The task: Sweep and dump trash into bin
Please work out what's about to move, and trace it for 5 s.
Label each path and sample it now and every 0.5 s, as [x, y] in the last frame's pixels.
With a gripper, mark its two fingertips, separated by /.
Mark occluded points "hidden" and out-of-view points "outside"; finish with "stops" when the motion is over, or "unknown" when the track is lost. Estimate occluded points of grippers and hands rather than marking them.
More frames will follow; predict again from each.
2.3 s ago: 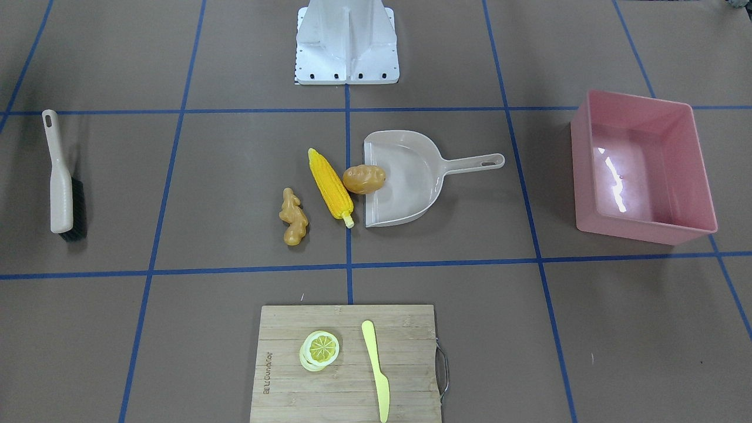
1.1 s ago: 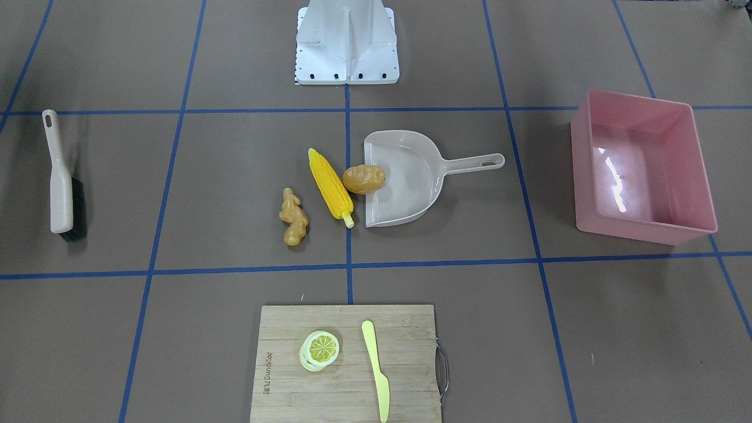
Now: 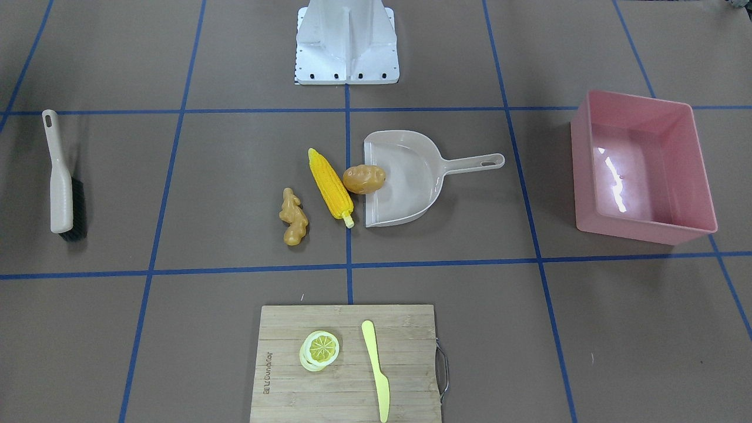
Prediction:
robot's left gripper: outside outside outside outside outside outside outside outside [739, 173]/[692, 155] [597, 190]/[561, 155] [518, 191]/[500, 154]
robot's right gripper: outside outside outside outside [44, 121]/outside [52, 127]/[8, 144] [68, 139]/[26, 154] [85, 137]/[44, 150] [87, 135]/[48, 146] [72, 141]/[49, 147] [58, 139]/[45, 142]

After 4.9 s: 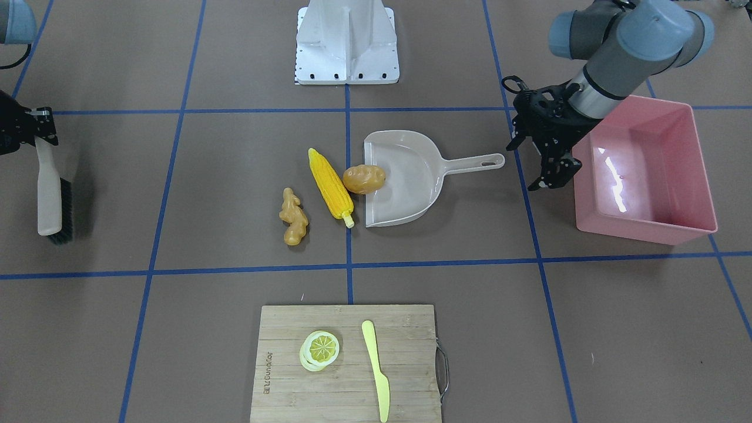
white hand brush with black bristles: [52, 190] [75, 189] [133, 197] [197, 207] [250, 209] [277, 189] [298, 177] [316, 172] [333, 166] [349, 159] [364, 153]
yellow corn cob: [330, 187] [330, 187] [330, 187] [330, 187] [330, 187] [331, 186] [338, 181] [350, 174] [361, 166] [375, 160] [390, 157]
brown potato: [364, 179] [364, 179] [364, 179] [364, 179] [364, 179] [364, 179] [368, 173] [374, 162] [380, 152] [396, 149] [414, 150]
ginger root: [293, 217] [293, 217] [293, 217] [293, 217] [296, 216] [308, 211] [323, 207] [341, 203] [359, 200] [375, 196] [387, 194]
robot's left gripper: [528, 191]/[507, 154] [496, 185]/[483, 149] [494, 186]/[482, 150] [488, 189]/[478, 154] [480, 191]/[471, 155] [476, 190]/[467, 155] [476, 189]/[468, 154] [477, 188]/[468, 153] [478, 187]/[470, 154] stops
robot's right gripper: [57, 143]/[45, 146] [75, 133]/[60, 136] [142, 144]/[127, 148] [207, 164]/[194, 167] [240, 157]/[229, 158] [266, 136]/[255, 138] [289, 126]/[279, 128] [302, 129]/[291, 131] [323, 122]/[312, 124] [346, 110]/[336, 112] [366, 107]/[356, 109]

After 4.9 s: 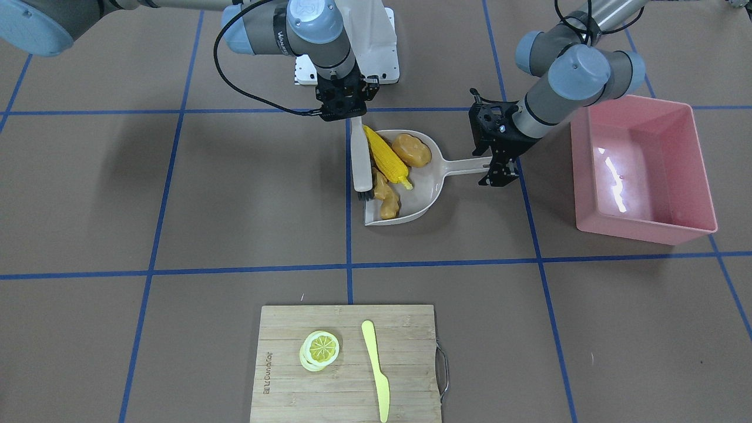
white hand brush with black bristles: [361, 153] [371, 153] [367, 155] [354, 160] [340, 165] [317, 168] [290, 169] [243, 171] [163, 177] [84, 182] [37, 185]
white dustpan: [412, 176] [417, 176] [418, 176] [417, 176] [416, 176] [413, 173] [408, 169] [446, 162] [550, 151] [654, 140] [703, 133]
yellow corn cob: [387, 156] [397, 158] [396, 159] [393, 160] [389, 161] [384, 157] [378, 152] [417, 146] [524, 139] [630, 132] [682, 128]
brown potato: [411, 149] [421, 154] [422, 156] [421, 156] [420, 156] [416, 153] [411, 148] [445, 139] [541, 124] [637, 109] [683, 102]
ginger root: [385, 194] [392, 196] [393, 198] [391, 198] [389, 198] [386, 195] [383, 192] [427, 186] [544, 174] [662, 163] [718, 155]
robot's left gripper: [478, 187]/[471, 158] [477, 180]/[474, 166] [477, 179]/[474, 167] [475, 179]/[472, 166] [474, 178]/[471, 166] [467, 178]/[464, 166] [460, 172]/[456, 159] [485, 169]/[480, 156] [607, 145]/[596, 133] [712, 104]/[696, 94] [731, 76]/[717, 68]
robot's right gripper: [362, 106]/[352, 108] [379, 103]/[368, 106] [382, 104]/[372, 106] [373, 105]/[362, 106] [355, 110]/[344, 111] [340, 114]/[329, 115] [324, 115]/[313, 116] [256, 115]/[245, 116] [143, 138]/[130, 140] [89, 146]/[77, 147] [47, 132]/[35, 133]

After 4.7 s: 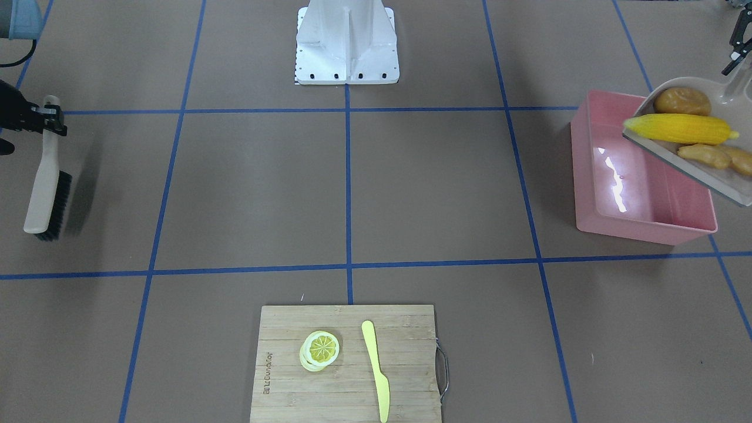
white hand brush with black bristles: [46, 184] [28, 185] [16, 186] [19, 189] stops
white dustpan: [704, 135] [703, 130] [703, 124] [703, 115] [704, 106] [696, 104] [688, 102] [640, 108] [573, 119] [493, 141] [428, 160]
yellow corn cob: [681, 128] [682, 128] [680, 136] [669, 165] [658, 193] [651, 204] [643, 215] stops
brown potato: [683, 102] [684, 102] [675, 108] [640, 134] [605, 160] [601, 168] [599, 176] stops
ginger root: [718, 157] [717, 153] [710, 157] [687, 184] [664, 212] [661, 207] [659, 201] stops
robot's left gripper: [731, 85]/[715, 77] [728, 72]/[714, 65] [734, 63]/[719, 57] outside/[742, 46] outside/[747, 36] outside outside/[750, 39] [728, 69]/[715, 58] [654, 101]/[644, 89] [555, 139]/[552, 126] [489, 170]/[488, 157]
robot's right gripper: [68, 134]/[56, 134] [38, 133]/[26, 134] [34, 139]/[21, 139] [36, 143]/[24, 144] [43, 145]/[20, 146] [46, 149]/[2, 151] outside outside outside outside outside

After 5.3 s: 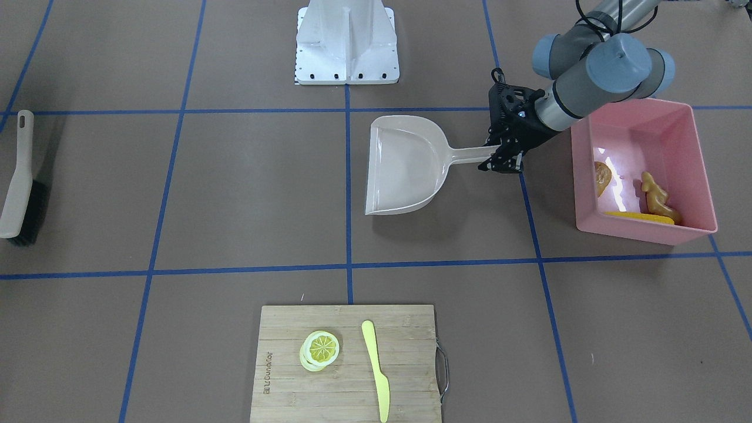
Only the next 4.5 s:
white dustpan: [416, 163] [414, 166] [411, 169] [410, 172] [411, 175] stops
robot's left gripper: [478, 171]/[477, 158] [472, 171]/[471, 158] [470, 177]/[468, 164] [469, 178]/[466, 160] [469, 176]/[463, 139] [505, 187]/[481, 150] [663, 213]/[616, 192] outside/[742, 162] outside outside

